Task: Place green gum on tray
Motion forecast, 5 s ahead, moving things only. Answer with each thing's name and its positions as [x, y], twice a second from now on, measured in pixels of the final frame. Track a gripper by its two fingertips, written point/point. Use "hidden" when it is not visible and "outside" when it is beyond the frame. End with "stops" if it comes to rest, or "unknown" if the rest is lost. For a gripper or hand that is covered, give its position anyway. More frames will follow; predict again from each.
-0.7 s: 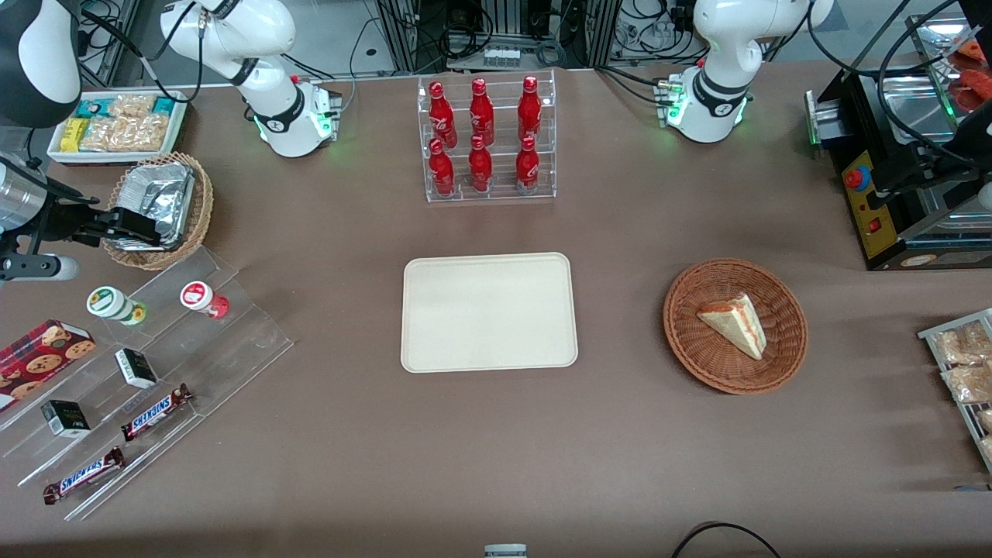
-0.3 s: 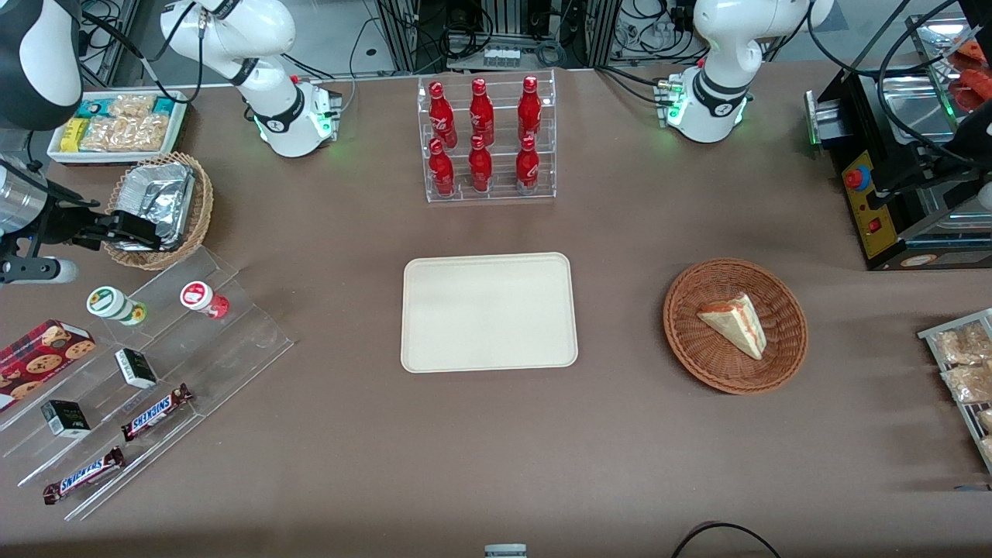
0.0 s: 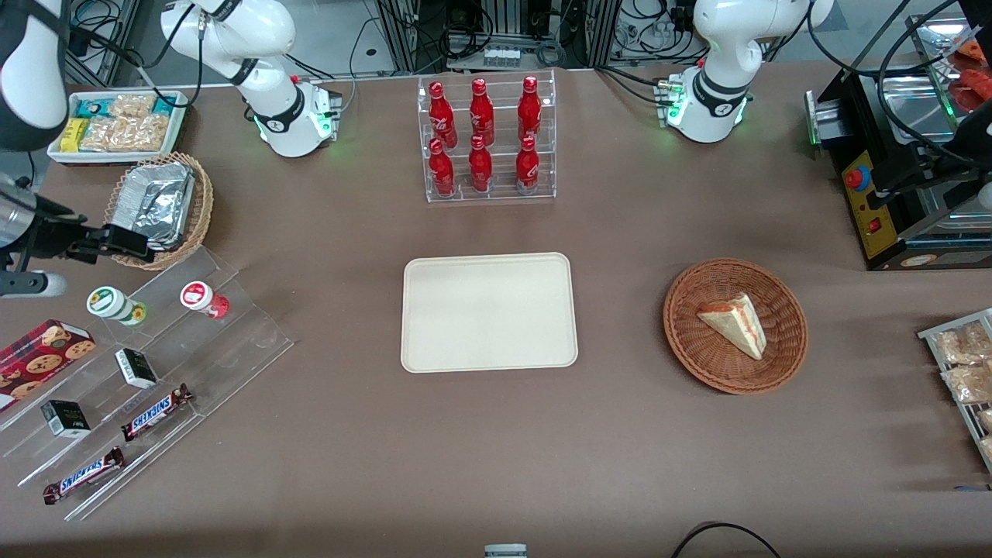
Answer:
green gum bottle: [115, 305] [115, 305] [115, 305] [115, 305] [115, 305] [128, 308] [157, 312] [195, 316] [293, 316] [374, 313] hidden
black two-finger gripper: [147, 240]/[152, 256] [132, 258]/[135, 273] [117, 276]/[119, 290] [117, 282]/[109, 298] [125, 285]/[105, 307] [140, 291]/[120, 316] [168, 296]/[149, 321] [206, 300]/[190, 325] [309, 299]/[298, 325] [403, 298]/[392, 322] [466, 300]/[450, 320]

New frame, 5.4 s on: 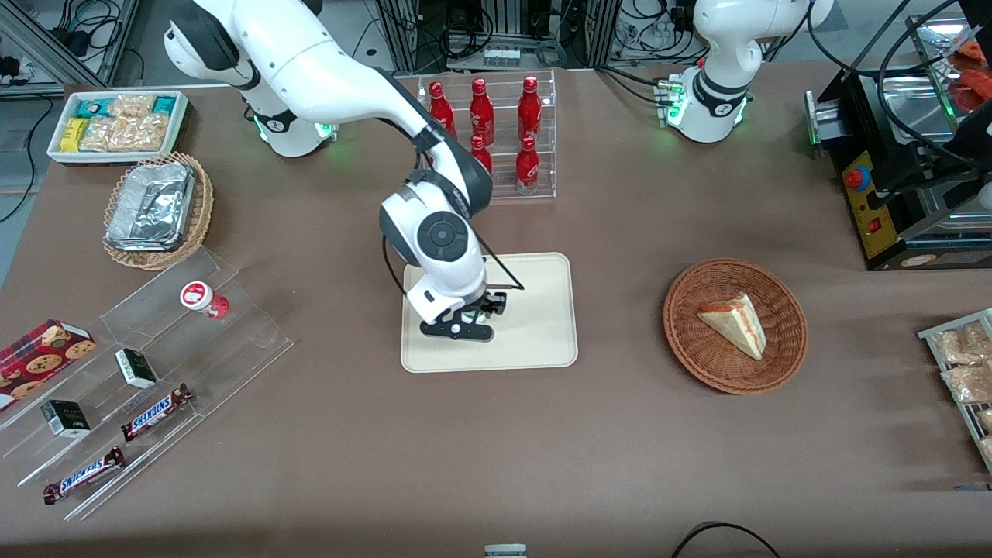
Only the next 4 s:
black two-finger gripper: [501, 301]/[477, 319] [512, 304]/[477, 316] [513, 305]/[473, 315] [505, 300]/[475, 314] [497, 294]/[477, 312] [478, 291]/[467, 311] [410, 298]/[402, 310] [321, 304]/[319, 317] [238, 286]/[238, 301]

